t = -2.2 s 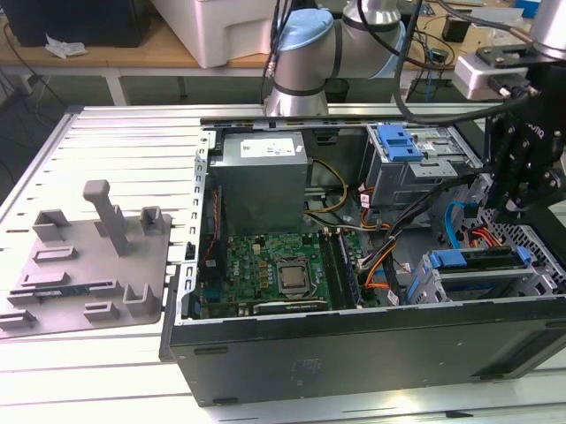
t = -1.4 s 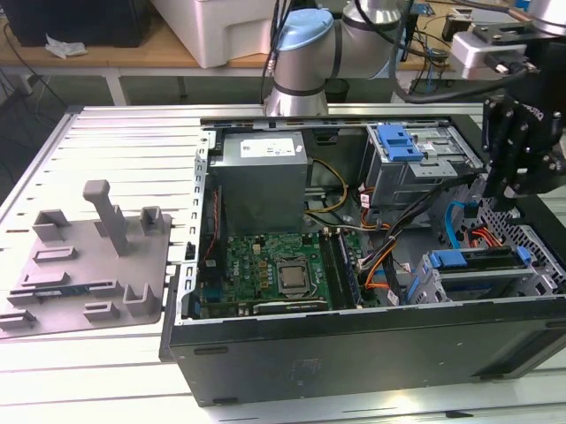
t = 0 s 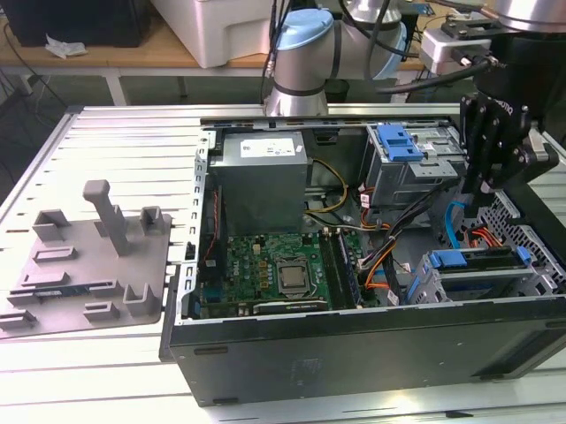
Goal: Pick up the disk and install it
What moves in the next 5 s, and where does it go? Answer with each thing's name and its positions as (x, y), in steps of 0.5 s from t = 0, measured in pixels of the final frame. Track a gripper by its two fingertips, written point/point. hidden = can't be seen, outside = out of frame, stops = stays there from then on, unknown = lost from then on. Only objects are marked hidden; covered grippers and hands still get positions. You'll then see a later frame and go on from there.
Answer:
gripper: (470, 192)/(478, 204) (473, 197)/(482, 208) (471, 196)/(480, 207) (471, 198)/(480, 208) (472, 201)/(481, 212) (471, 203)/(479, 214) (470, 202)/(479, 213) (470, 201)/(479, 212) (471, 203)/(479, 213) (466, 203)/(475, 213) (465, 204)/(473, 214)

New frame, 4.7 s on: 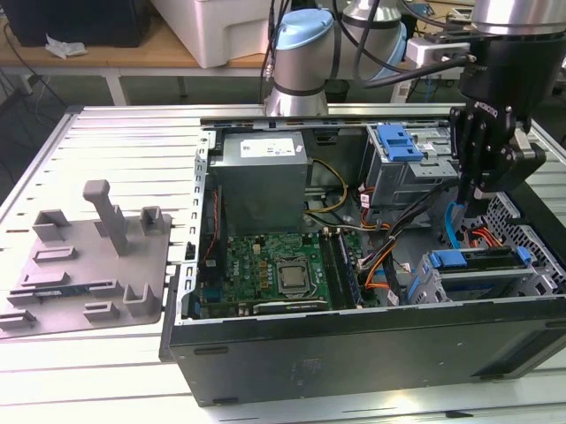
gripper: (466, 203)/(474, 213) (465, 204)/(473, 214) (465, 203)/(472, 213) (464, 205)/(472, 215) (465, 206)/(472, 216) (467, 209)/(472, 214) (470, 212)/(472, 215) (470, 212)/(473, 215) (470, 212)/(472, 215) (472, 212)/(474, 215) (477, 215)/(479, 219)

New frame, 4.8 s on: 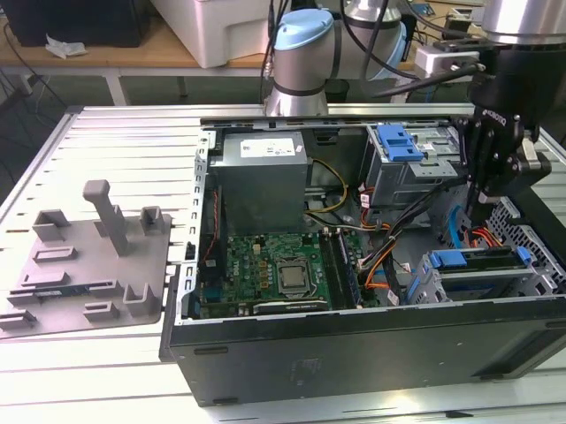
gripper: (475, 214)/(478, 217) (478, 221)/(481, 224) (480, 226)/(482, 229) (479, 229)/(482, 232) (479, 232)/(481, 236) (478, 233)/(481, 237) stops

